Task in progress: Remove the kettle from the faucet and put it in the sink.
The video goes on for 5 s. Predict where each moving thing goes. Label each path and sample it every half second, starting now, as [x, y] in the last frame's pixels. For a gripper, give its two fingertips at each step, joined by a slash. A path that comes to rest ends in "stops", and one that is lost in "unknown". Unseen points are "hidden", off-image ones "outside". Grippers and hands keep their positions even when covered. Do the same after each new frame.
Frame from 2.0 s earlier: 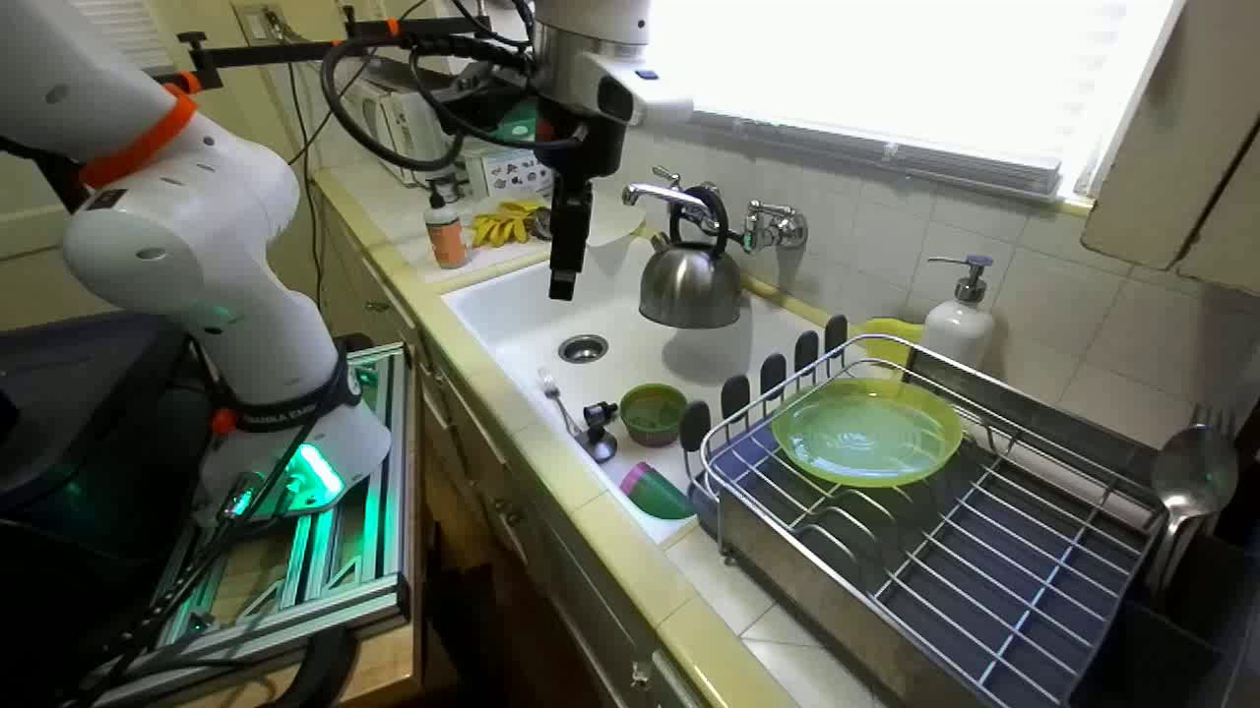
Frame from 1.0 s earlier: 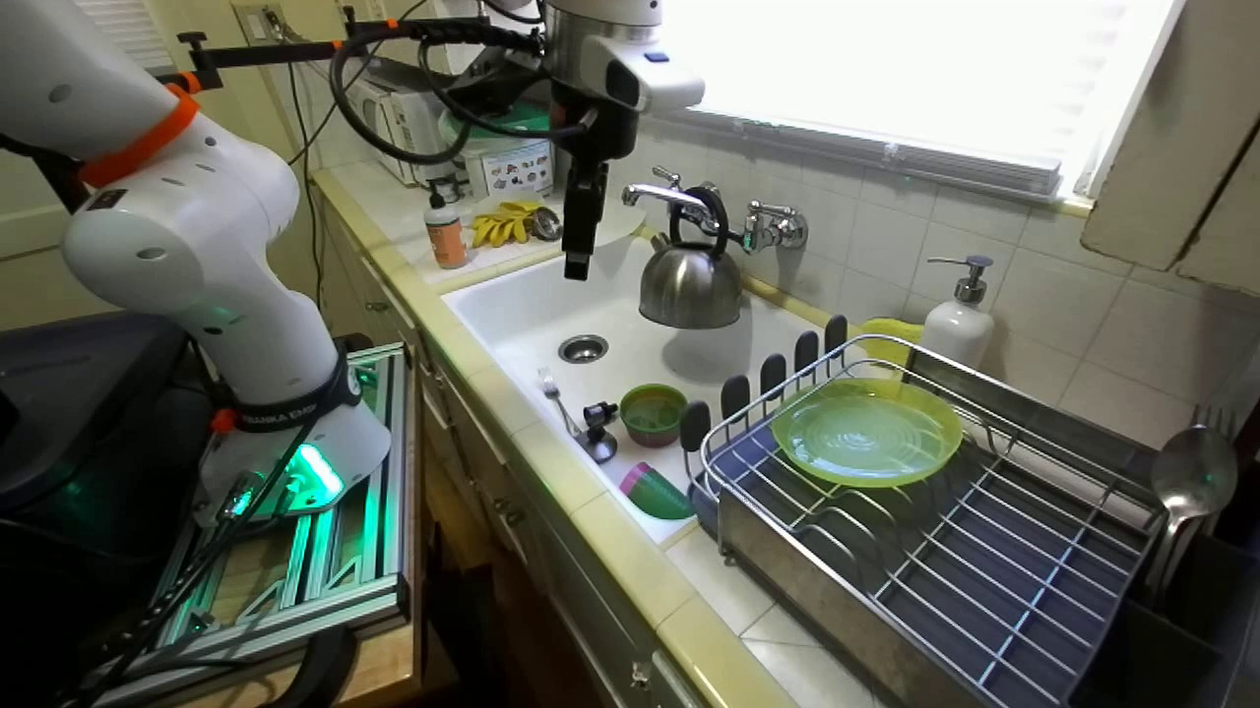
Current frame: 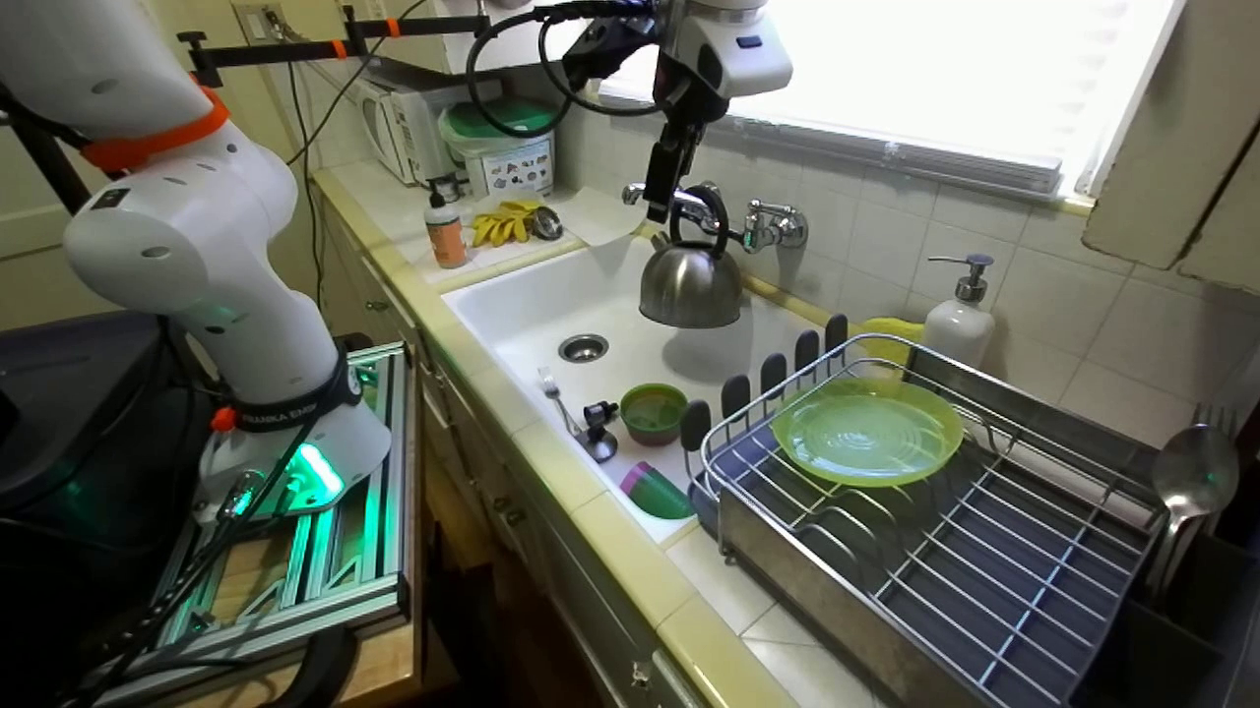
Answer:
gripper: [656, 223]/[678, 178] [673, 217]/[695, 170] [690, 211]/[712, 166] [693, 211]/[718, 169] [705, 211]/[735, 168] [699, 209]/[736, 170] [691, 210]/[731, 175] [691, 224]/[727, 193] [699, 227]/[724, 206] [699, 235]/[729, 209] [710, 226]/[723, 215]

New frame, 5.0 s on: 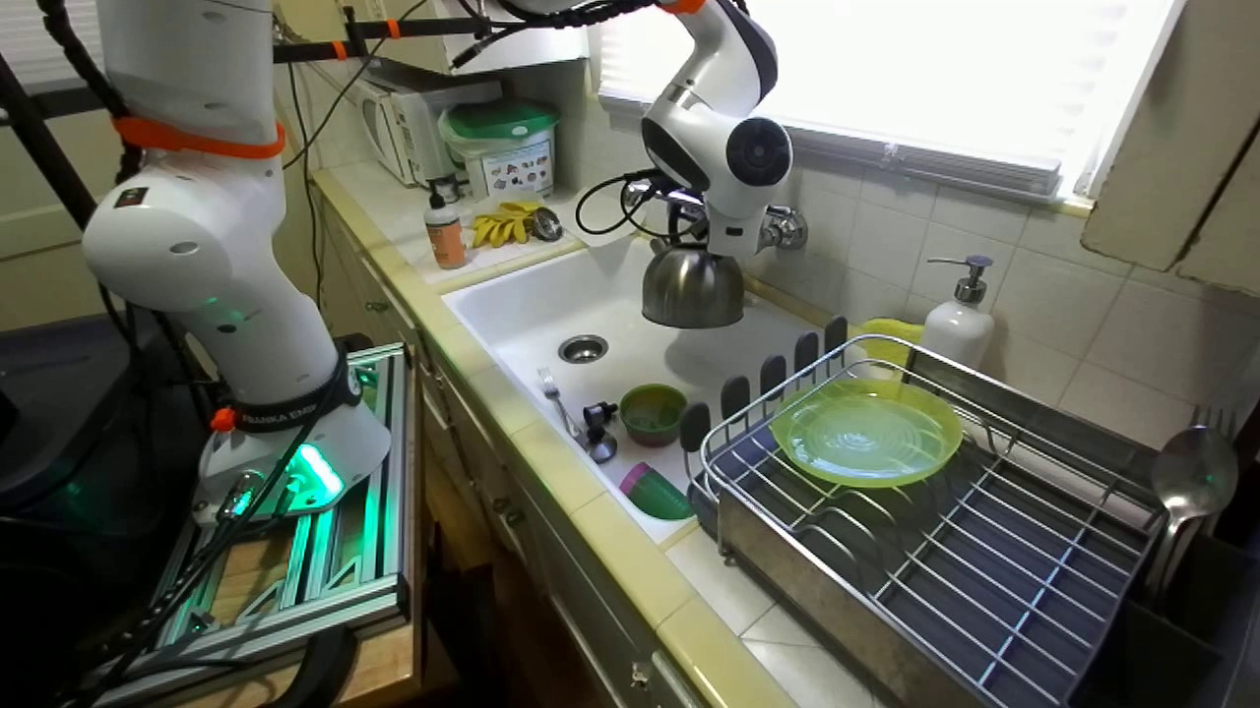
gripper: [710, 226]/[723, 215] [707, 219]/[718, 209] [700, 205]/[711, 195] [690, 162]/[700, 150] [675, 199]/[701, 170] [679, 222]/[713, 186] [699, 226]/[721, 203] [712, 224]/[729, 206] [708, 220]/[720, 209] stops

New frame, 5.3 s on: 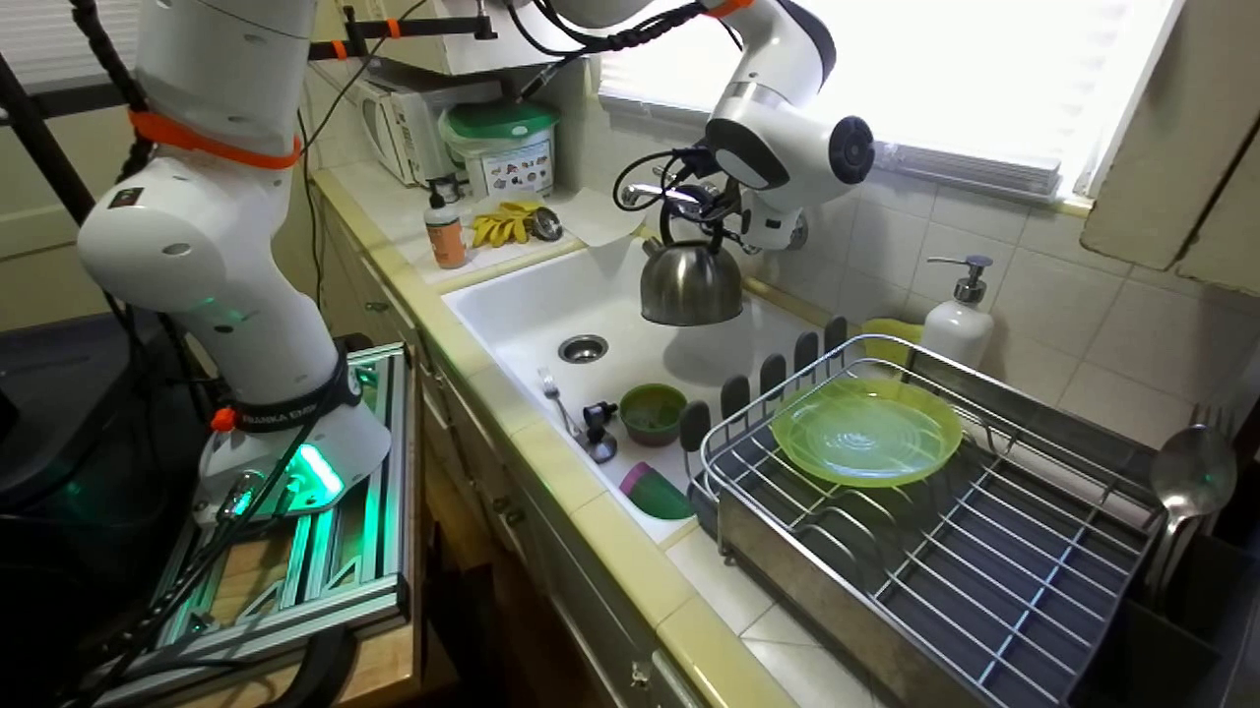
steel kettle with black handle: [691, 265] [691, 264] [690, 263] [683, 260] [671, 257] [663, 255] [650, 249] [623, 236] [609, 228] [598, 223] [583, 224]
gripper: [703, 214]/[713, 206] [695, 208]/[705, 200] [689, 206]/[699, 197] [672, 201]/[681, 192] [655, 193]/[666, 183] [650, 189]/[657, 181] [635, 184]/[643, 176] [602, 167]/[609, 159] [586, 158]/[594, 151] [577, 152]/[585, 146] [566, 151]/[576, 144]

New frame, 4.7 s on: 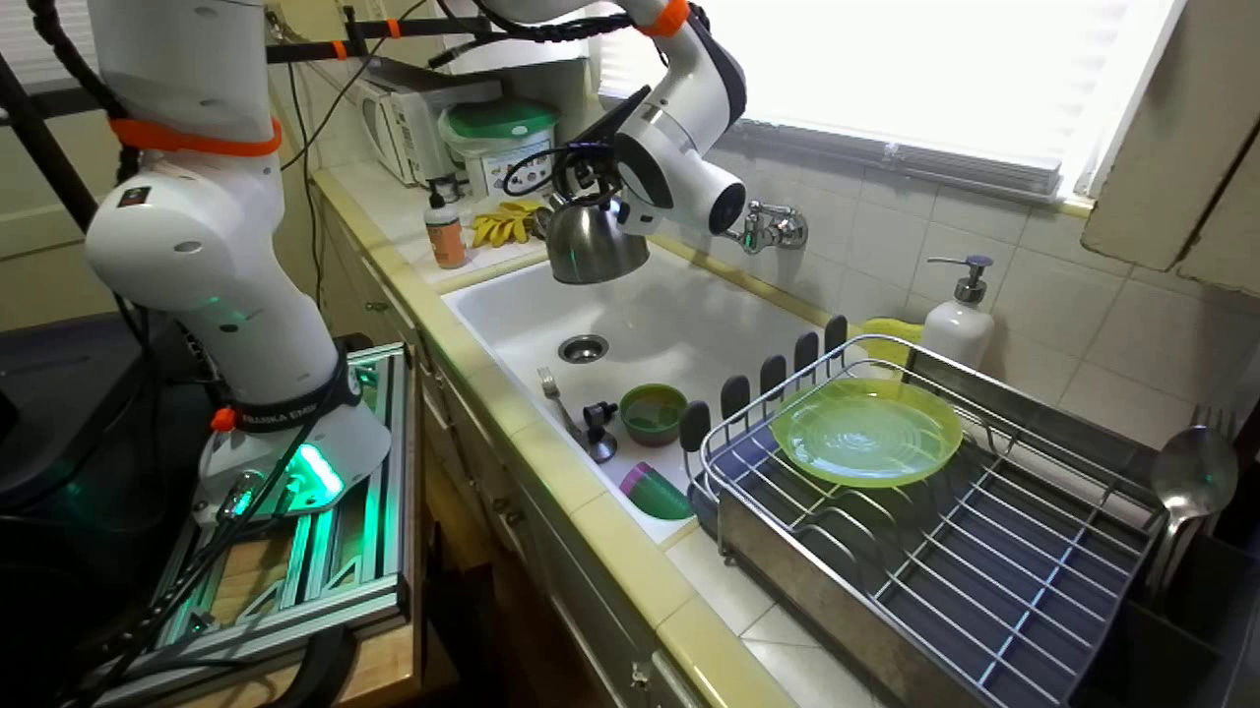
steel kettle with black handle: [595, 222] [577, 226] [555, 254] [565, 283] [587, 302] [603, 317] [610, 324] [604, 327] [594, 331] stops
gripper: [574, 151]/[582, 144] [559, 156]/[568, 151] [538, 183]/[549, 178] [550, 214]/[560, 209] [561, 241]/[570, 235] [576, 252]/[584, 245] [582, 259]/[591, 253] [583, 261]/[591, 255] [578, 274]/[586, 268] [572, 279]/[588, 269] [558, 284]/[596, 266]

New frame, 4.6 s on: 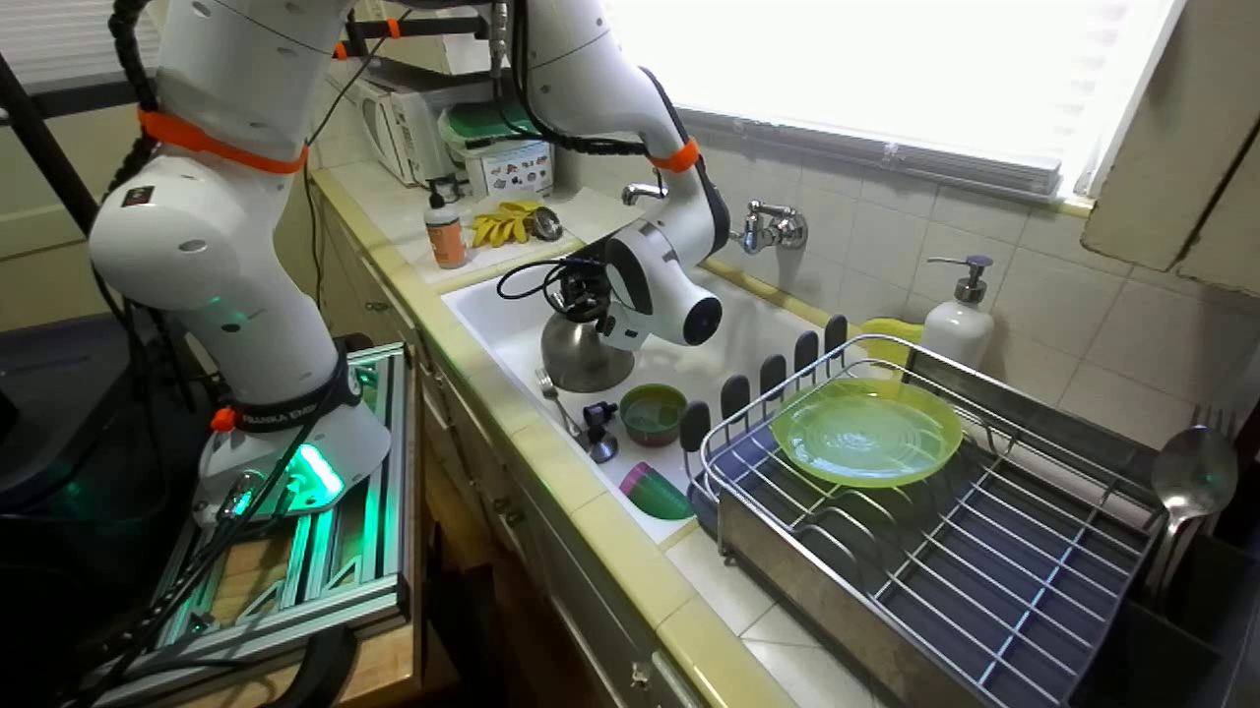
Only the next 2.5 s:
gripper: [569, 280]/[590, 269] [554, 283]/[594, 265] [533, 245]/[572, 236] [513, 161]/[551, 170] [527, 122]/[562, 138] [527, 123]/[563, 140]

